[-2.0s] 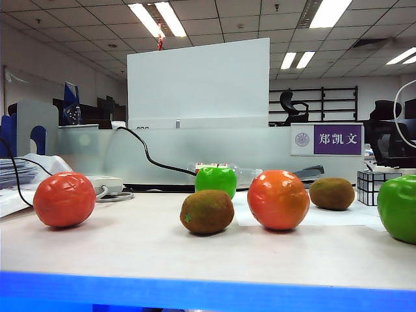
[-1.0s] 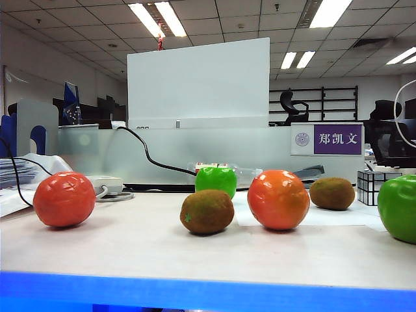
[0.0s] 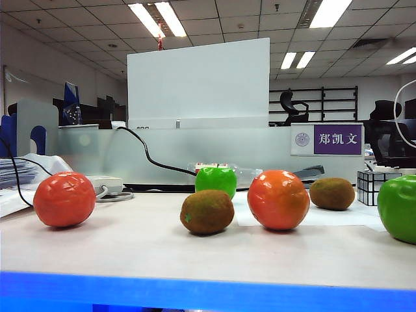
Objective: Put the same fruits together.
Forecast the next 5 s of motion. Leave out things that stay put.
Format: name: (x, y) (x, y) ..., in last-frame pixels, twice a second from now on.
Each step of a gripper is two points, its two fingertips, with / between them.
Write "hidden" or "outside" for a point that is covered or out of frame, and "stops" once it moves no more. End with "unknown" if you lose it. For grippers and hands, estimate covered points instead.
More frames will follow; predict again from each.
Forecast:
orange-red tomato: (278, 200) (278, 200) (278, 200) (278, 200) (278, 200) (278, 200) (278, 200) (270, 199) (265, 198) (260, 193) (213, 128)
robot's right gripper: outside outside (247, 42)/(276, 59) (248, 90)/(289, 102) (252, 150)/(295, 155) (257, 168)/(300, 169) (257, 186)/(300, 184) (251, 202)/(294, 198) (247, 204)/(287, 200) (247, 199)/(280, 196) (197, 121)/(227, 126)

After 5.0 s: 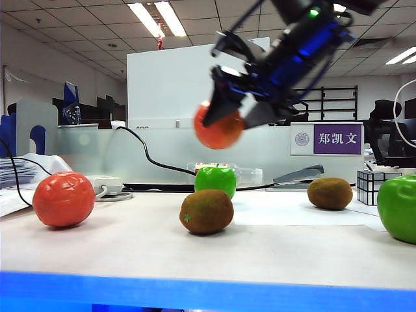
orange-red tomato: (219, 125) (151, 165) (135, 169) (127, 179) (123, 189) (124, 194) stops
robot's left gripper: outside outside outside outside outside outside outside outside outside (111, 73)/(140, 51) (174, 108)/(202, 107)
robot's right gripper: (203, 123)/(233, 128) (136, 164)/(170, 167) (116, 168)/(151, 171) (110, 179)/(145, 181) (105, 194)/(141, 194) (103, 195)/(149, 194) (113, 132)/(155, 137) outside/(245, 12) (201, 90)/(235, 93) (248, 64)/(282, 67) (307, 15)/(346, 21)

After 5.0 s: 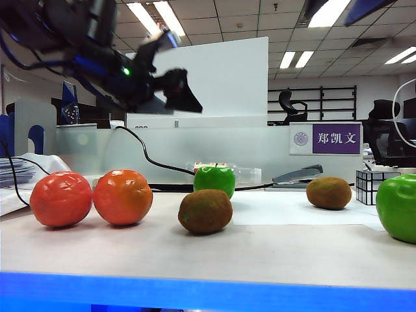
green apple: (215, 185) (215, 185) (215, 185) (215, 185) (215, 185) (215, 185) (216, 185) (224, 178) (259, 146) (320, 169) (350, 163)
robot's left gripper: (176, 111)/(203, 110) (185, 147)/(212, 148) (201, 153)/(227, 156) (205, 158)/(230, 161) (204, 168)/(229, 172) (204, 175)/(229, 181) (207, 175)/(227, 180) (213, 174)/(234, 181) (251, 135)/(274, 138) (310, 156)/(337, 157) (339, 150)/(371, 149)
robot's right gripper: (309, 16)/(348, 22) (320, 13)/(360, 20) (320, 12)/(360, 19) (320, 12)/(359, 19) (318, 9)/(357, 16) (318, 9)/(357, 16) (318, 9)/(357, 16) (322, 12)/(362, 16) outside outside outside

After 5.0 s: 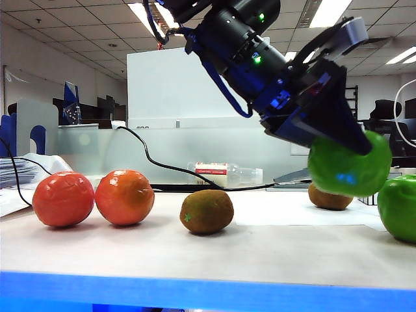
green apple: (350, 163) (347, 170) (349, 193) (352, 210) (343, 213) (335, 209) stops
robot's left gripper: (338, 151)/(371, 149) (339, 153)/(372, 153) (334, 181)/(369, 186) (337, 196)/(373, 202) (325, 201)/(367, 209) (313, 204)/(355, 213) (290, 132)/(328, 135) (211, 52)/(240, 44) (200, 28)/(229, 15) (181, 20)/(209, 8) (170, 8)/outside
robot's right gripper: outside outside outside outside outside outside outside (324, 109)/(362, 104) (323, 162)/(359, 157) (319, 168)/(354, 164) (312, 186)/(347, 183)

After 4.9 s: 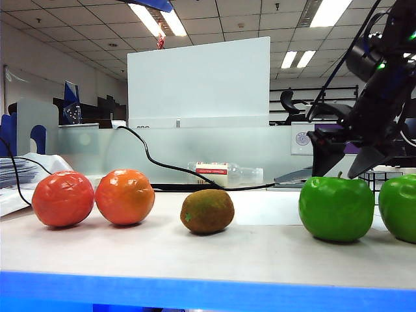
brown kiwi: hidden hidden (311, 189) (267, 175) (248, 176) (242, 183) (243, 191) (244, 194) (244, 198) (245, 204) (245, 203)
robot's left gripper: (172, 10)/outside (170, 6)/outside outside (157, 3)/outside outside outside outside outside outside outside outside
robot's right gripper: (314, 179)/(349, 176) (307, 207)/(342, 204) (307, 204)/(327, 204) (255, 184)/(274, 187) (227, 191)/(247, 192) (230, 197)/(249, 197) (231, 206)/(250, 206) (231, 210)/(251, 210) (227, 210)/(255, 210) (226, 209)/(254, 209) (225, 207)/(258, 205)

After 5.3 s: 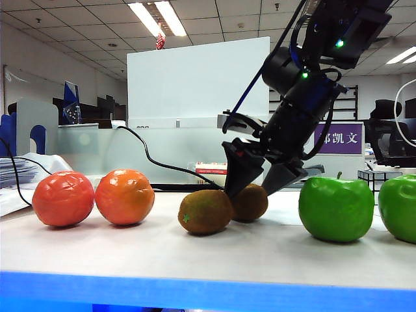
robot's right gripper: (224, 200)/(257, 198) (223, 156)/(255, 157) (257, 22)/(278, 25) outside outside outside outside outside outside outside outside

